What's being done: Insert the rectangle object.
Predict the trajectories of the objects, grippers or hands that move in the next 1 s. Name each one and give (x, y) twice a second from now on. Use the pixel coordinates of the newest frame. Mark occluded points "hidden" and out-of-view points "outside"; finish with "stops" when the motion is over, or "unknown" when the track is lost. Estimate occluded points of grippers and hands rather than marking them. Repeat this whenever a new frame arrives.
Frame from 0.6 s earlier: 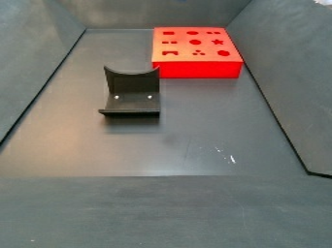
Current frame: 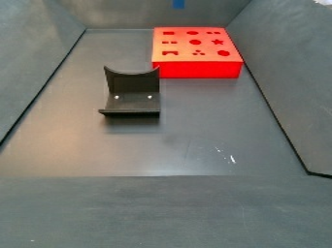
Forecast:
blue rectangular peg: (178, 4) (176, 8) (171, 15)

